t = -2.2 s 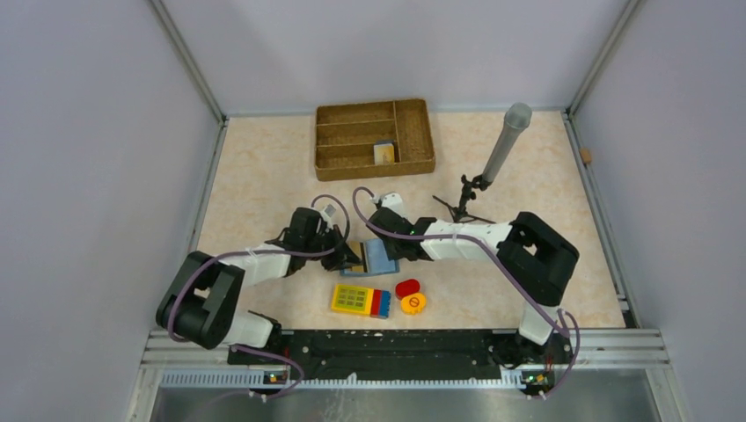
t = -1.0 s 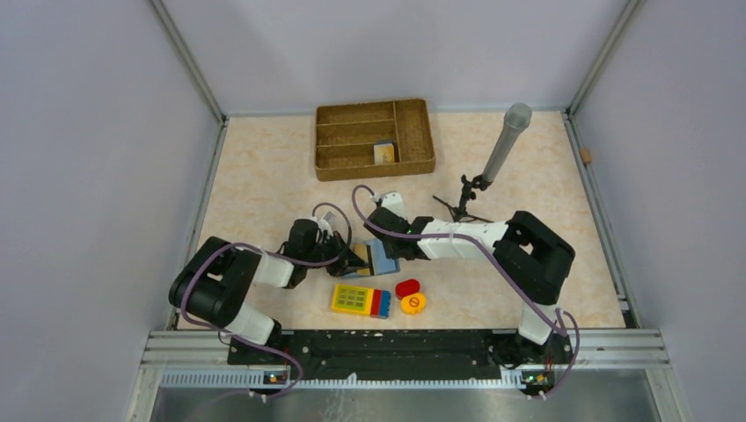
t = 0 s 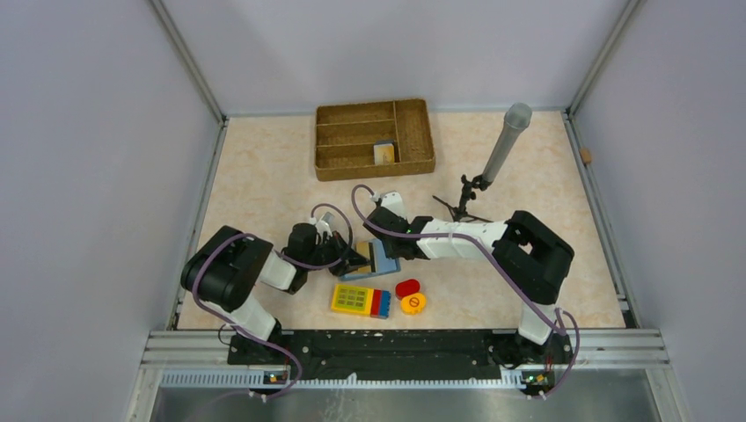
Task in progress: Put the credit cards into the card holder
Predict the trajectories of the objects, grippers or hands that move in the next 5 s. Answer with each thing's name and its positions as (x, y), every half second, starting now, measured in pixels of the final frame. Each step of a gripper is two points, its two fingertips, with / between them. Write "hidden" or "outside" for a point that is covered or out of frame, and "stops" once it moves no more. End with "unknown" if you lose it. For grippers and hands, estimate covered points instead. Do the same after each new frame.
gold card with black stripe: (364, 258) (364, 257) (366, 256) (366, 258) (366, 258) (380, 256) stops
robot's left gripper: (370, 261)/(370, 261) (372, 261)/(372, 261) (372, 262)/(375, 260) (360, 261)/(371, 254) (359, 262)/(372, 255) (374, 260)/(387, 255) (375, 259)/(388, 255) (363, 258)/(385, 255) (332, 258)/(359, 252) (340, 266)/(353, 263) (348, 265)/(352, 263)
robot's right gripper: (393, 248)/(395, 247) (393, 248)/(395, 247) (393, 248)/(396, 247) (393, 248)/(396, 247) (393, 248)/(396, 247) (393, 248)/(395, 247) (394, 248)/(396, 248) (400, 253)/(402, 253) (399, 258)/(409, 257) (390, 252)/(400, 251) (391, 264)/(398, 264)

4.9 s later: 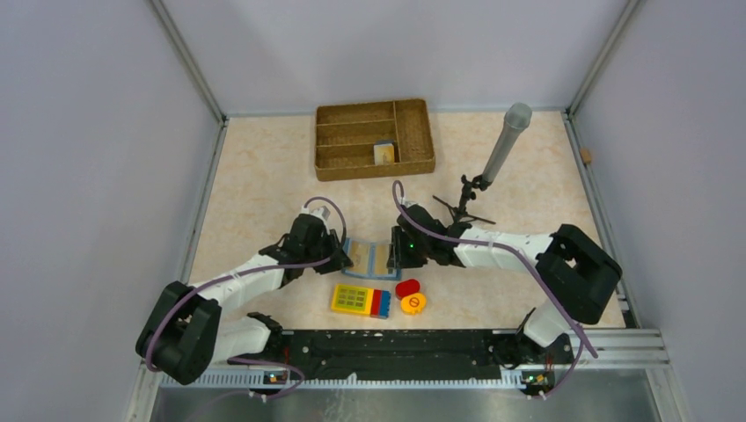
robot's left gripper: (347, 265)/(352, 263) (349, 264)/(352, 263) (349, 264)/(352, 263) (351, 264)/(354, 263) (352, 264)/(356, 263) (341, 264)/(355, 260) (324, 262)/(340, 256) (323, 263)/(340, 257) (318, 242)/(345, 234) (296, 209)/(328, 206) (294, 215)/(326, 213)
robot's right gripper: (388, 264)/(395, 264) (394, 263)/(398, 263) (394, 262)/(395, 262) (377, 253)/(379, 253) (373, 256)/(376, 255) (364, 257)/(374, 255) (356, 255)/(373, 252) (372, 250)/(390, 247) (392, 250)/(415, 246) (366, 185)/(391, 173) (379, 168)/(397, 150)

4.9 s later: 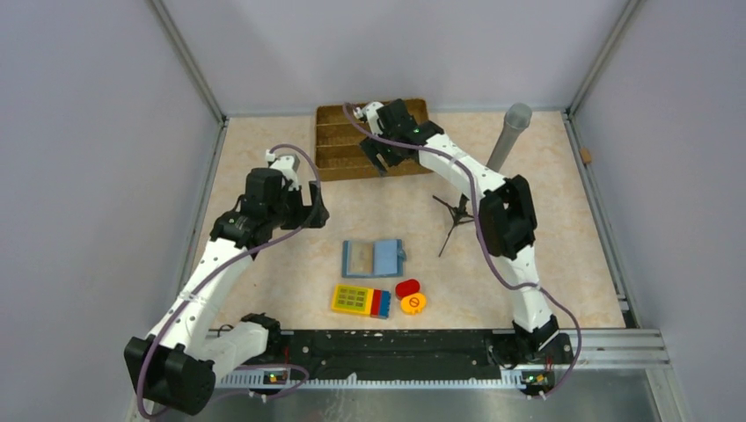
gold credit card: (384, 154) (384, 153) (383, 152) (382, 151) (382, 150) (380, 148) (378, 146) (376, 141) (373, 126) (376, 156) (379, 216)
robot's left gripper: (294, 214)/(326, 214) (293, 213)/(325, 212) (294, 213)/(325, 211) (296, 214)/(327, 212) (299, 215)/(329, 213) (299, 214)/(329, 212) (300, 214)/(330, 212) (301, 215)/(331, 212) (301, 214)/(330, 212) (311, 212)/(338, 213) (340, 228)/(355, 234)
robot's right gripper: (377, 168)/(396, 151) (383, 163)/(396, 143) (383, 158)/(394, 140) (379, 145)/(391, 128) (381, 152)/(394, 134) (382, 146)/(389, 136) (382, 138)/(382, 138) (379, 139)/(380, 139) (374, 122)/(374, 122) (382, 137)/(382, 137) (393, 219)/(393, 219)

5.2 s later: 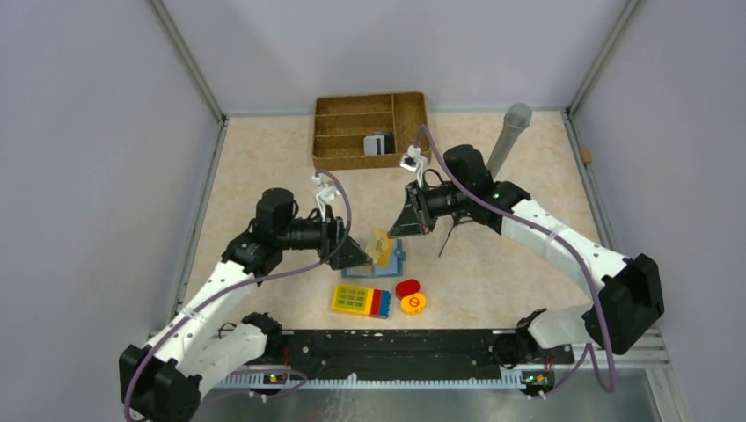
robot's left gripper: (361, 247)/(372, 259) (377, 262)/(377, 262) (376, 259)/(376, 259) (377, 252)/(377, 252) (356, 249)/(373, 246) (337, 260)/(353, 255) (339, 263)/(350, 259) (341, 263)/(349, 260) stops
robot's right gripper: (388, 234)/(388, 234) (385, 241)/(385, 241) (383, 247)/(390, 242) (374, 239)/(376, 238) (381, 241)/(381, 241) (384, 250)/(384, 250) stops

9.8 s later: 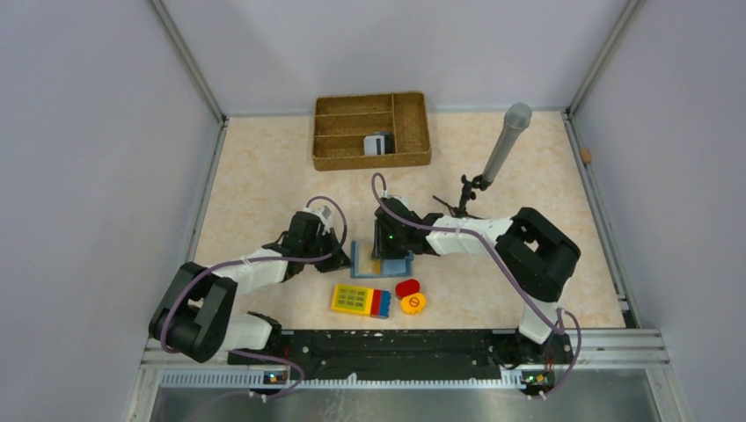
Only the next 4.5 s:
robot's left gripper: (353, 264)/(353, 264) (353, 264)/(353, 264) (341, 261)/(352, 256) (312, 226)/(340, 219) (291, 217)/(322, 212) (290, 216)/(319, 210) (292, 218)/(321, 212) stops
robot's right gripper: (372, 257)/(379, 257) (372, 256)/(376, 256) (367, 231)/(387, 224) (378, 173)/(399, 162) (374, 154)/(389, 140) (370, 147)/(384, 132) (373, 144)/(384, 132) (375, 138)/(377, 136) (373, 141)/(378, 134) (380, 153)/(390, 140)

